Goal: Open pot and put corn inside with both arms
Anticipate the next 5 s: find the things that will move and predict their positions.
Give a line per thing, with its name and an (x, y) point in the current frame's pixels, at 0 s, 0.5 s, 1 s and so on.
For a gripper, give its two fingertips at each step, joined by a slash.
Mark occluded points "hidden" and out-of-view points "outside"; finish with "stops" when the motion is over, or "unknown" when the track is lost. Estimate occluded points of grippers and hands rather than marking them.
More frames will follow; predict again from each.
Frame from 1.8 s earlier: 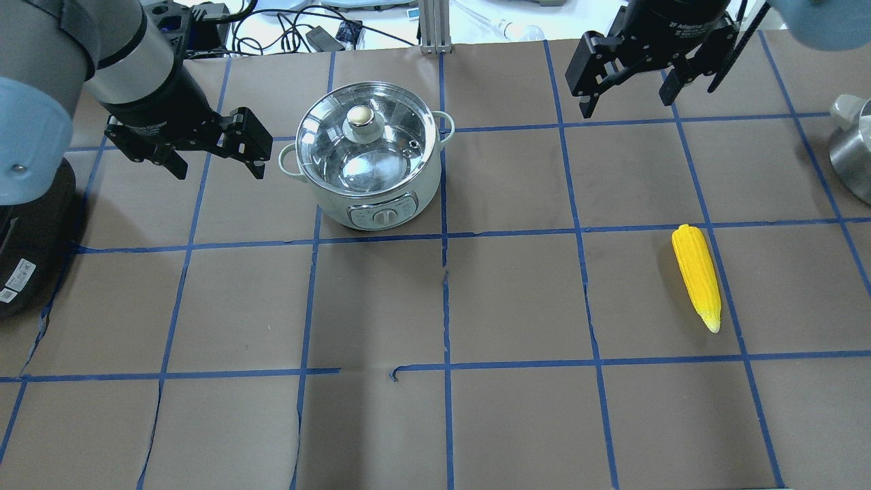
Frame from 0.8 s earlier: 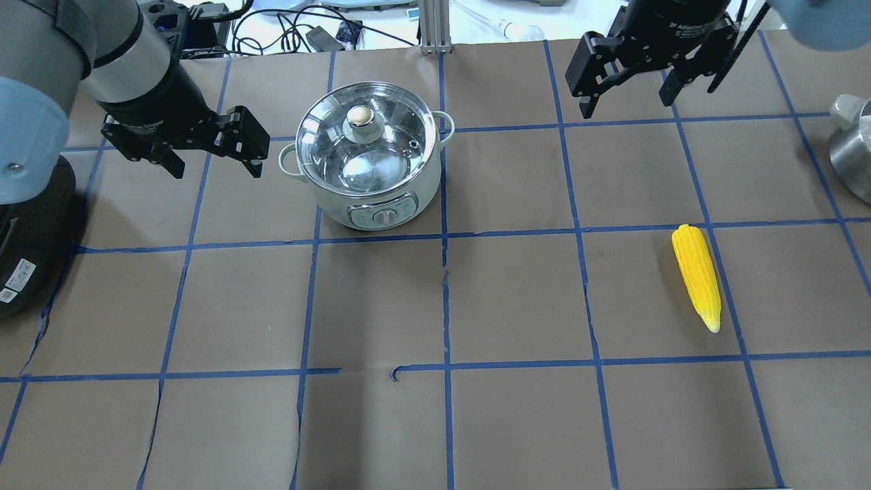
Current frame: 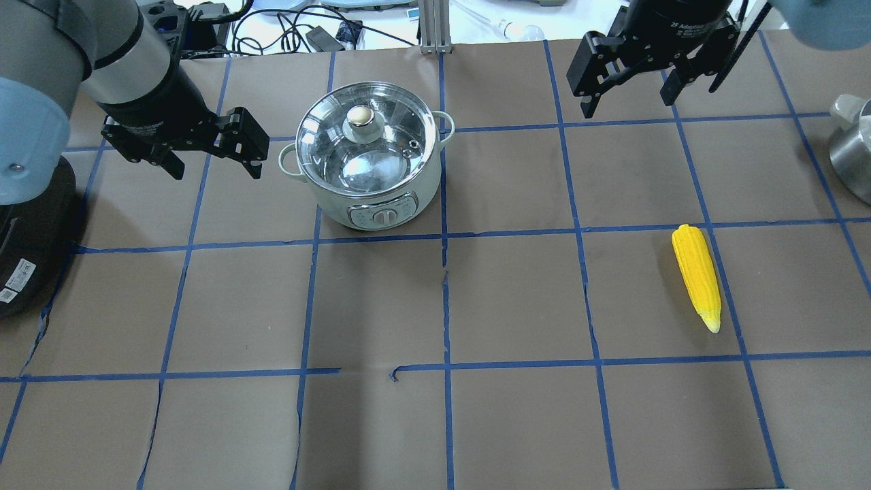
glass pot lid: (366, 137) (366, 137) (366, 137) (366, 137) (366, 137) (366, 137) (366, 137) (358, 130) (322, 110) (258, 136) (193, 162)
robot's left gripper: (185, 173)/(256, 172) (185, 174)/(255, 172) (186, 165)/(256, 161) (231, 139)/(295, 130) (293, 106)/(350, 97) (325, 113)/(377, 106) (338, 121)/(379, 116) (347, 115)/(375, 112) (296, 85)/(324, 82) (206, 97)/(234, 95) (166, 141)/(191, 141)
robot's right gripper: (588, 111)/(662, 101) (589, 111)/(662, 101) (589, 111)/(662, 101) (589, 111)/(663, 100) (589, 110)/(663, 100) (619, 105)/(691, 98) (651, 131)/(713, 127) (651, 198)/(702, 196) (657, 226)/(707, 222) (666, 250)/(716, 246) (669, 259)/(717, 254)

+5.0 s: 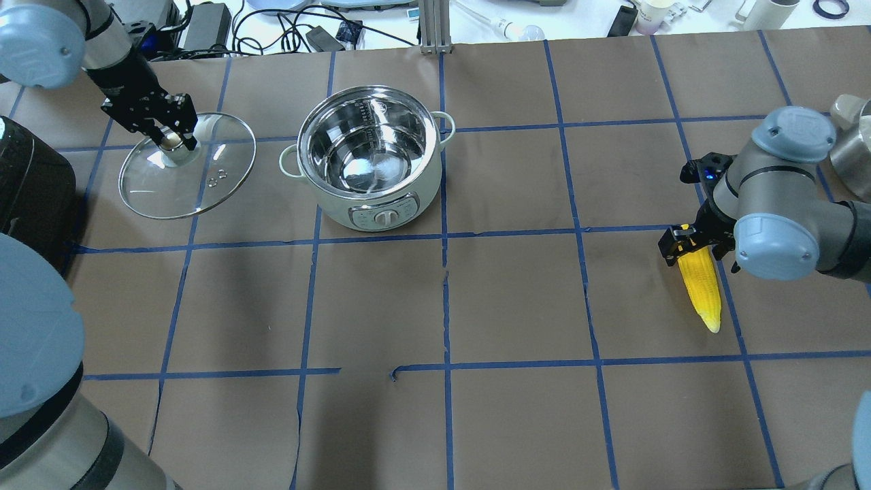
glass pot lid: (186, 165) (190, 197) (191, 214) (192, 231) stops
yellow corn cob: (697, 276) (681, 261) (641, 224) (601, 187) (495, 156) (384, 127) (365, 143) (362, 158) (367, 164) stops
robot's left gripper: (166, 146)/(191, 146) (174, 189)/(197, 190) (180, 207)/(202, 210) (173, 216)/(195, 219) (158, 208)/(197, 215) (154, 168)/(200, 175) (177, 143)/(237, 142) (190, 157)/(258, 148) (185, 154)/(254, 145) (188, 138)/(257, 129) (189, 135)/(258, 125)
robot's right gripper: (670, 260)/(716, 255) (677, 263)/(704, 259) (666, 235)/(683, 232) (591, 167)/(610, 166) (470, 99)/(490, 100) (377, 98)/(396, 102) (364, 118)/(381, 121) (360, 137)/(377, 139) (363, 152)/(381, 154) (352, 147)/(392, 151) (361, 123)/(412, 127)

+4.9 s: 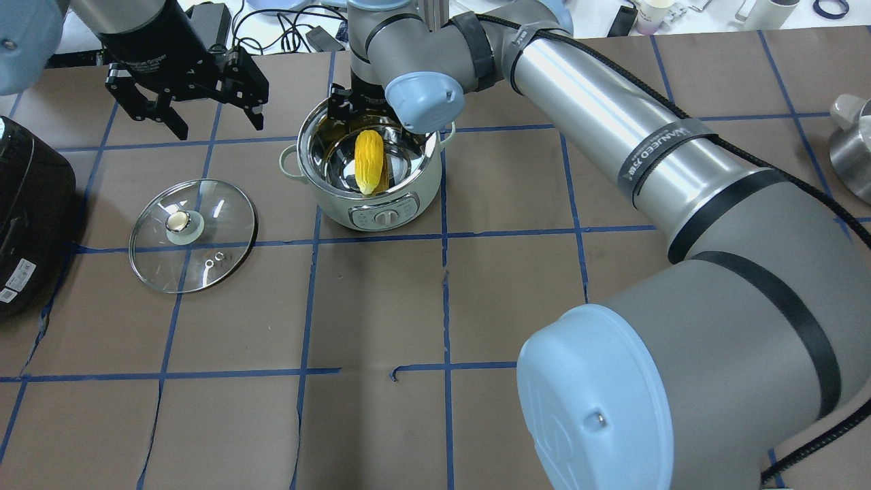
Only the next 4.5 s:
robot's right gripper: (354, 128)/(404, 133) (440, 102)/(494, 104) (574, 103)/(637, 99) (596, 109)/(668, 100) (599, 117)/(672, 107) (613, 125)/(688, 113) (620, 128)/(696, 114) (619, 128)/(695, 115) (609, 125)/(686, 118) (607, 121)/(686, 121)

